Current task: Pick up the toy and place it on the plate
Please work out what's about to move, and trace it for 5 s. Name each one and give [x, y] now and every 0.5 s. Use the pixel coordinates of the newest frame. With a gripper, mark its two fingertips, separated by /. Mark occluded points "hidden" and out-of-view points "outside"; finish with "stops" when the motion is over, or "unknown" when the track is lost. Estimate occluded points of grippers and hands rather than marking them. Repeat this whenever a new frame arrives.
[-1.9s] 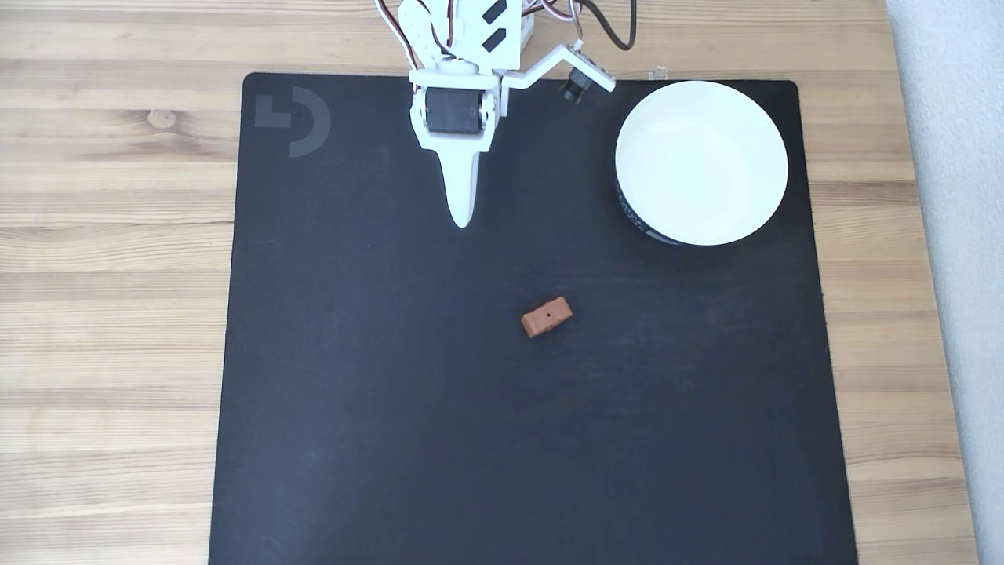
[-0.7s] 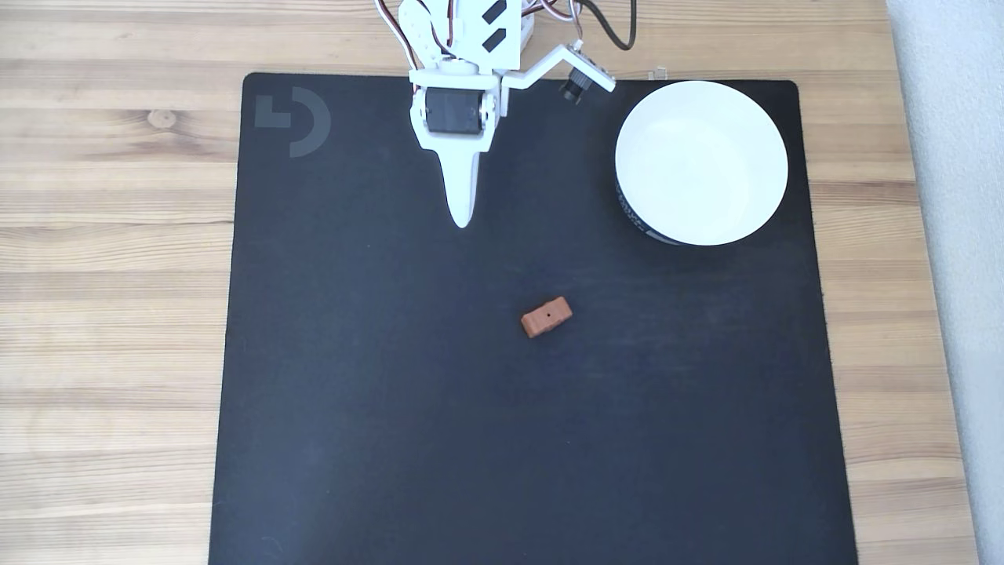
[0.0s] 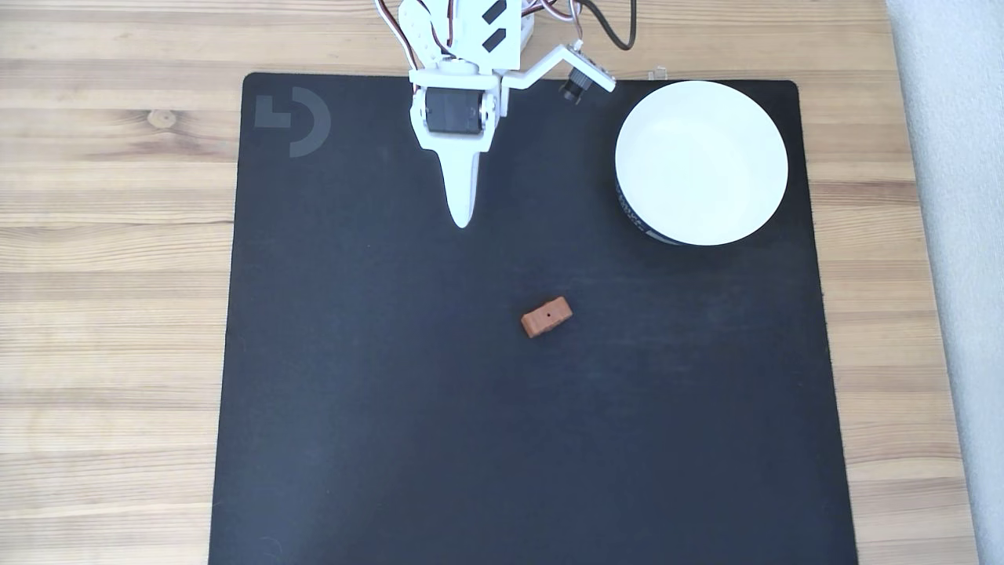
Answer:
gripper: [463, 227]/[463, 227] [463, 227]/[463, 227] [464, 227]/[464, 227] [464, 227]/[464, 227] [464, 227]/[464, 227] [463, 218]/[463, 219] [491, 234]/[491, 234] [527, 303]/[527, 303] [547, 332]/[547, 333] [549, 319]/[549, 319] [561, 317]/[561, 317]

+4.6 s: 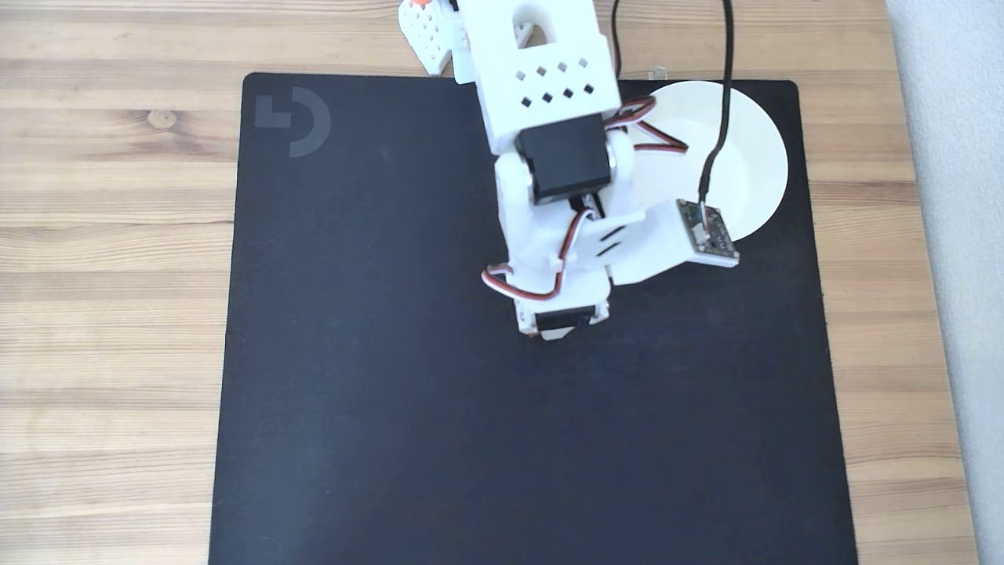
gripper: [549, 320]/[549, 320] [559, 317]/[559, 317] [558, 303]/[566, 354] [558, 296]/[567, 350] [550, 283]/[574, 326] [539, 275]/[565, 318] [536, 275]/[561, 318] [538, 283]/[563, 326] [518, 291]/[538, 333] [518, 297]/[537, 337] [525, 297]/[545, 336]

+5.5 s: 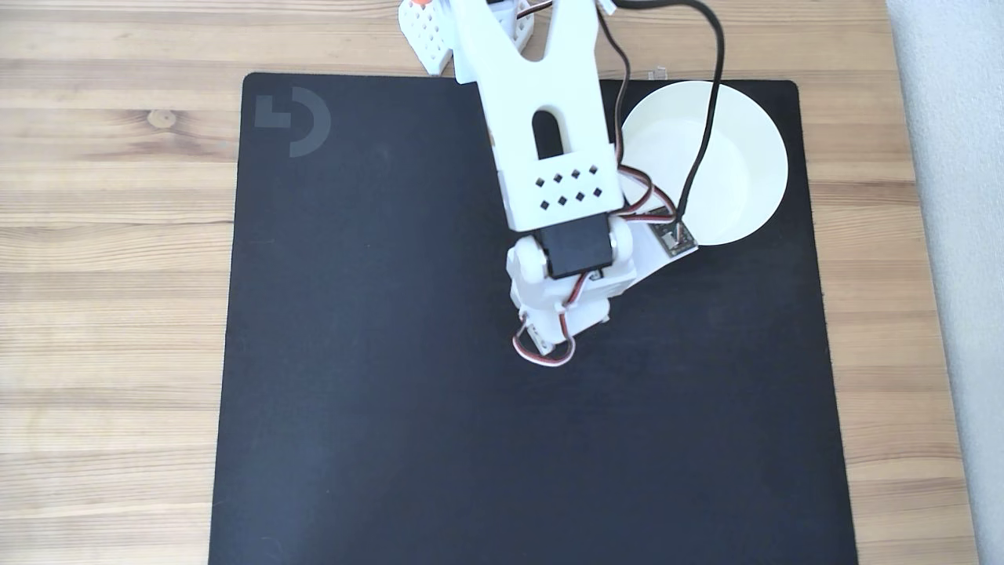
small brown toy block: hidden hidden [676, 347] [713, 251] [750, 154] [728, 128] [715, 179] [721, 191] [725, 176] stops
gripper: [539, 309]/[542, 315] [577, 342]/[580, 349] [677, 354]/[680, 362] [782, 259]/[786, 264] [781, 150]/[785, 154] [719, 138]/[721, 142] [719, 140]/[728, 155] [720, 164]/[720, 166] [544, 233]/[544, 233] [457, 240]/[457, 241] [458, 227]/[458, 227]

